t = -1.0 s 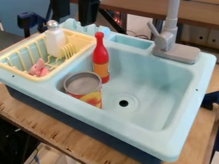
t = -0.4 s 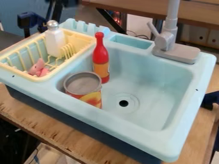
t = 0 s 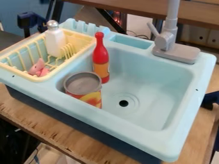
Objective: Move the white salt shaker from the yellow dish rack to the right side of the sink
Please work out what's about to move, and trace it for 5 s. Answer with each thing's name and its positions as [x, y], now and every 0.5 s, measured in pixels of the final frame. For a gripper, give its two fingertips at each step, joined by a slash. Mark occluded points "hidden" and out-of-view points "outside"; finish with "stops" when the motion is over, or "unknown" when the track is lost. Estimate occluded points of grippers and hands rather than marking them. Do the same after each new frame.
white salt shaker: [55, 40] [55, 40] [55, 40] [55, 40] [55, 40] [53, 34] [43, 4] [93, 42] [124, 68] [139, 78] [154, 88]
black robot gripper: outside [25, 18]/[42, 22] [31, 21]/[49, 25] [39, 24]/[55, 29] [43, 27]/[57, 31] [43, 29]/[55, 32] outside [83, 33]/[99, 36] [107, 56]/[123, 60] [124, 67]/[140, 72] [141, 77]/[158, 83]

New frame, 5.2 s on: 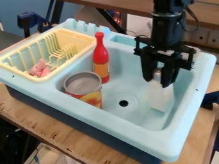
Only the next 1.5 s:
black robot gripper: [148, 81]/[165, 87] [151, 81]/[167, 87] [144, 77]/[169, 86] [120, 57]/[152, 67]

